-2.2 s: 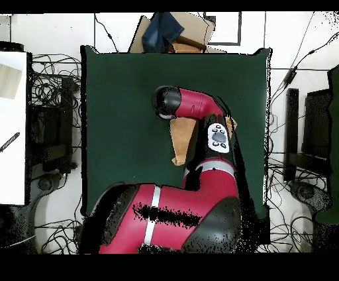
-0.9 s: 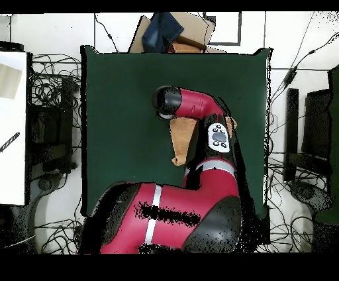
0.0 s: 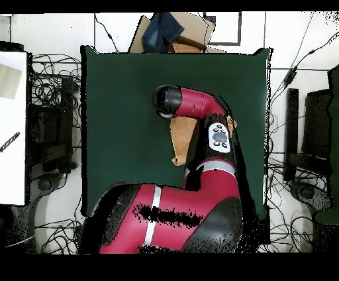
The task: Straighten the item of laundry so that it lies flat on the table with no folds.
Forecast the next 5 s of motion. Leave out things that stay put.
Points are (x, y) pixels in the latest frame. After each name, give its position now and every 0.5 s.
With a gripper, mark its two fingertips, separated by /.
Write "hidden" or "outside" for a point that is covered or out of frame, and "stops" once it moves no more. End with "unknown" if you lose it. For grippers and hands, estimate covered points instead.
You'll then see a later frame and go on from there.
gripper: (165, 102)/(175, 104) (164, 98)/(174, 100) (165, 98)/(175, 100) (170, 98)/(179, 101) (173, 101)/(182, 103) (174, 99)/(182, 101) (181, 96)/(181, 96) (180, 95)/(180, 95) (178, 95)/(181, 96) (172, 94)/(181, 96) (172, 96)/(181, 98)

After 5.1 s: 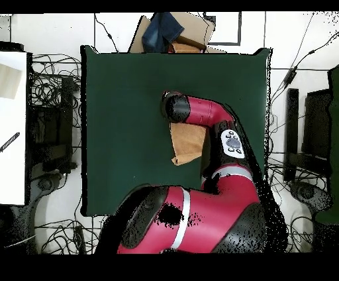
gripper: (172, 96)/(181, 98) (173, 95)/(182, 97) (173, 96)/(182, 98) (172, 97)/(182, 99) (172, 99)/(181, 101) (171, 102)/(180, 104) (171, 102)/(180, 104) (169, 104)/(179, 106) (164, 104)/(173, 106) stops

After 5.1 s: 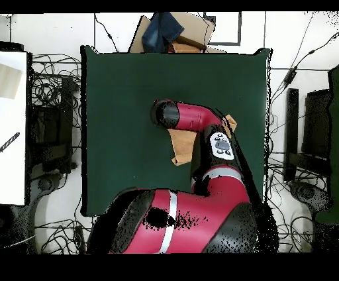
tan cloth: (195, 130) (196, 130) (196, 130) (196, 129) (195, 129) (192, 128) (191, 127) (191, 127) (189, 126) (184, 124) (174, 119)
gripper: (163, 104)/(173, 105) (172, 102)/(172, 102) (175, 99)/(175, 99) (174, 101)/(174, 101) (167, 100)/(167, 100) (155, 100)/(155, 100) (155, 99)/(155, 99) (155, 99)/(155, 99) (150, 100)/(150, 100) (143, 101)/(143, 101) (137, 109)/(137, 109)

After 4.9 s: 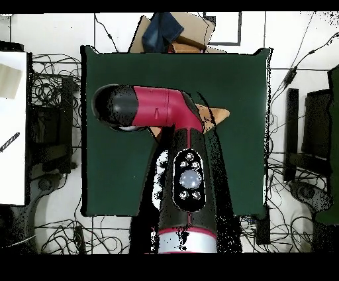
tan cloth: (177, 120) (164, 116) (153, 113) (156, 114) (161, 114) (162, 115) (163, 115) (165, 116) (176, 117) (180, 118) (182, 116)
gripper: (137, 108)/(137, 108) (135, 109)/(135, 109) (137, 103)/(137, 103) (150, 105)/(150, 105) (168, 107)/(168, 107) (169, 107)/(169, 107) (171, 107)/(171, 107) (185, 107)/(185, 107) (203, 108)/(203, 108) (207, 109)/(207, 109) (209, 107)/(209, 107)

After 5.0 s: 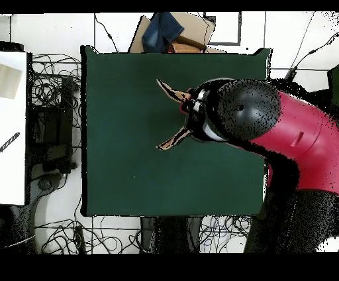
tan cloth: (182, 116) (195, 117) (204, 120) (204, 117) (203, 121) (205, 129) (202, 131) (201, 126) (200, 125) (194, 130) (191, 130)
gripper: (209, 107)/(209, 107) (221, 113)/(221, 113) (235, 116)/(235, 116) (233, 114)/(233, 114) (238, 115)/(238, 115) (243, 125)/(243, 125) (231, 133)/(231, 133) (228, 123)/(228, 123) (222, 123)/(222, 123) (214, 124)/(214, 124) (213, 127)/(213, 127)

